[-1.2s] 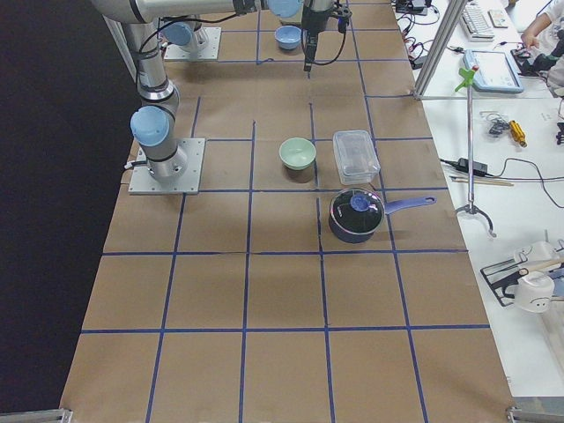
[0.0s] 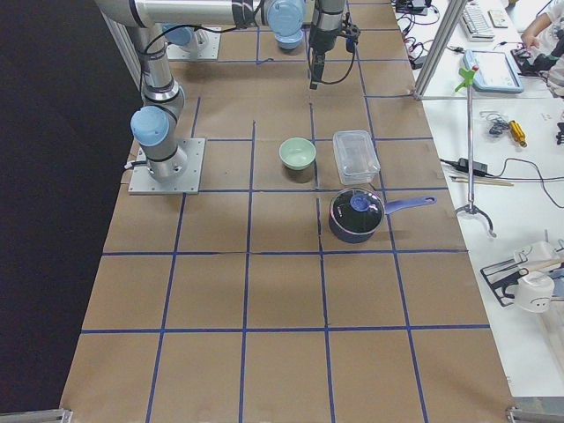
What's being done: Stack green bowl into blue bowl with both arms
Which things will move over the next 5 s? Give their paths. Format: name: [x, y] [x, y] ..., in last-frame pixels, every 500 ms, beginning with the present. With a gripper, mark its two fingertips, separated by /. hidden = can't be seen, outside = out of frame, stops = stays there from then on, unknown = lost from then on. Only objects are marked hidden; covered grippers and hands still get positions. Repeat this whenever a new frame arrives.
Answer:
green bowl: [297, 153] [297, 153] [297, 153] [297, 153] [297, 153] [298, 152] [303, 143] [308, 134] [312, 120] [315, 97] [316, 87]
blue bowl: [288, 37] hidden hidden [288, 37] [288, 37] [287, 37] hidden hidden hidden [308, 89] [308, 89]
left gripper: outside outside outside [287, 42]/[287, 38] [287, 44]/[287, 41] [287, 47]/[287, 44] [296, 58]/[296, 56] [305, 70]/[305, 67] [310, 79]/[310, 76] [308, 82]/[308, 79] outside
right gripper: [313, 89]/[314, 85] [310, 137]/[311, 132] [303, 156]/[304, 150] [297, 170]/[298, 164] [298, 171]/[298, 166] [299, 171]/[299, 166] [304, 161]/[304, 157] [309, 151]/[309, 147] [313, 137]/[314, 133] [315, 111]/[316, 108] [316, 100]/[317, 97]

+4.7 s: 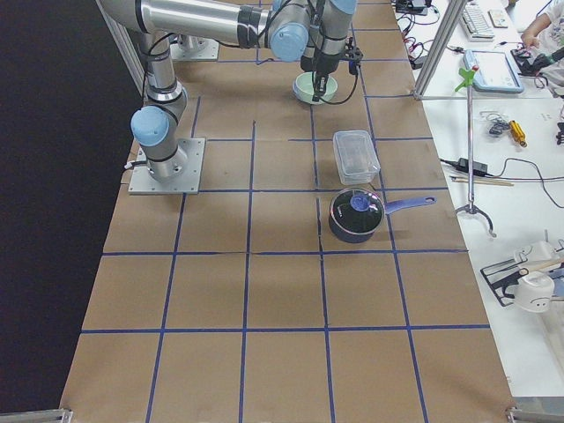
green bowl: [316, 87] [316, 87] [316, 86] [317, 78] [317, 64] [315, 69] [313, 78] [311, 81] [310, 83] stops
right gripper: [316, 100]/[317, 97] [316, 100]/[317, 96] [316, 99]/[317, 95] [315, 90]/[316, 87] [314, 75]/[315, 72] [312, 79]/[313, 77] [309, 87]/[310, 84] [310, 82]/[311, 79] [312, 77]/[312, 74] [313, 73]/[313, 68] [309, 74]/[309, 69]

